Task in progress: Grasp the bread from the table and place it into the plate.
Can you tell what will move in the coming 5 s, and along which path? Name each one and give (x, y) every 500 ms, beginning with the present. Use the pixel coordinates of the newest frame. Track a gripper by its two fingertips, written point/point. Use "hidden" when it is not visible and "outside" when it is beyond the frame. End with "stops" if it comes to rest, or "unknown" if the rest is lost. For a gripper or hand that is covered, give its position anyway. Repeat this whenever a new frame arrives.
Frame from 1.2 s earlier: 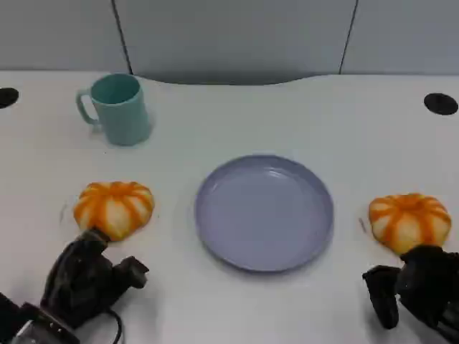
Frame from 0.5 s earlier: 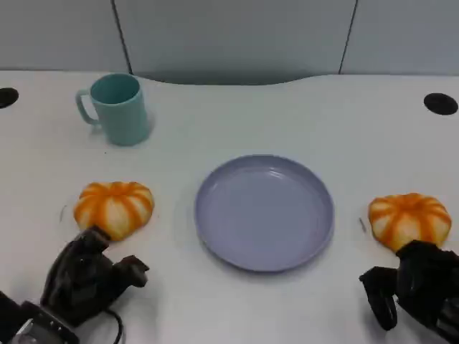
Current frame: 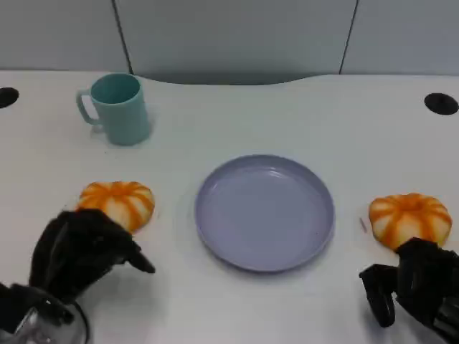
orange striped bread: (114, 210) (114, 210) (116, 214) (170, 180) (224, 146) (262, 121) (239, 132) (251, 148) (291, 179) (293, 205) (293, 205)
left gripper: (153, 270)/(118, 233) (137, 185)/(141, 108) (143, 226)/(117, 195) (178, 210)/(172, 166) (213, 194)/(227, 137) (235, 182)/(266, 115) (206, 185)/(241, 127) (185, 173)/(220, 128) (180, 145)/(215, 116) (172, 164)/(195, 135) (154, 236)/(132, 200)
right gripper: (387, 325)/(402, 249) (386, 321)/(402, 243) (384, 320)/(403, 241) (372, 310)/(398, 235) (360, 300)/(393, 229) (350, 292)/(386, 224) (344, 293)/(374, 223) (331, 291)/(357, 216) (315, 288)/(339, 207) (325, 293)/(349, 214) (356, 299)/(382, 230)

